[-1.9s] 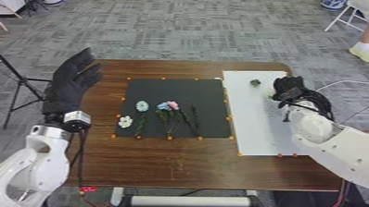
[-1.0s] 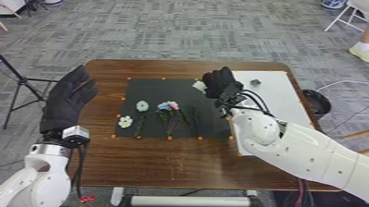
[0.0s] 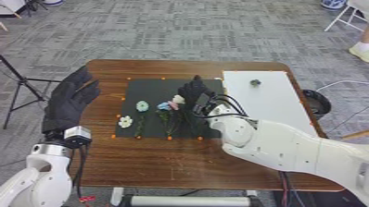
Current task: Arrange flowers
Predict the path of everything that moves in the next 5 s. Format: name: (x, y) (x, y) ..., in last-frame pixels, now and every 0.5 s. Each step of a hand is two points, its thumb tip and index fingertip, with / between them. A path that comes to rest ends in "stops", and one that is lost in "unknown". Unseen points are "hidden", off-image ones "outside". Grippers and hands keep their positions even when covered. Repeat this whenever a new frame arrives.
cream white flower head: (179, 99) (190, 95) (191, 97) (193, 98) stops
pink flower head: (173, 105) (182, 103) stops
dark green flower head: (255, 83) (255, 83) (255, 83) (255, 83) (255, 83) hidden hidden hidden hidden hidden (209, 115)
right robot hand: (186, 103)/(179, 93) (196, 99)/(190, 88) (197, 101)/(191, 89) (201, 102)/(194, 89) (205, 95)/(201, 76) (221, 92)/(218, 75) (238, 91)/(236, 78) (241, 95)/(238, 84) (221, 108)/(216, 95) (208, 116)/(202, 105) (210, 116)/(206, 99)

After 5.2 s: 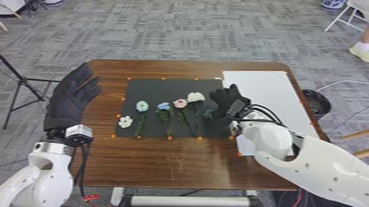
left robot hand: (73, 81)/(86, 63) (66, 93)/(79, 76) (79, 105)/(91, 89) (92, 105)/(102, 88) (101, 100)/(112, 83) (108, 104)/(118, 87) (109, 107)/(119, 90) stops
right robot hand: (213, 115)/(211, 95) (231, 96)/(217, 72) (275, 83)/(273, 67) (283, 96)/(284, 83) (277, 102)/(279, 90) (270, 105)/(273, 93) (269, 106)/(274, 94) (273, 105)/(279, 92) (271, 106)/(275, 95) (266, 107)/(269, 96) (265, 107)/(268, 96)

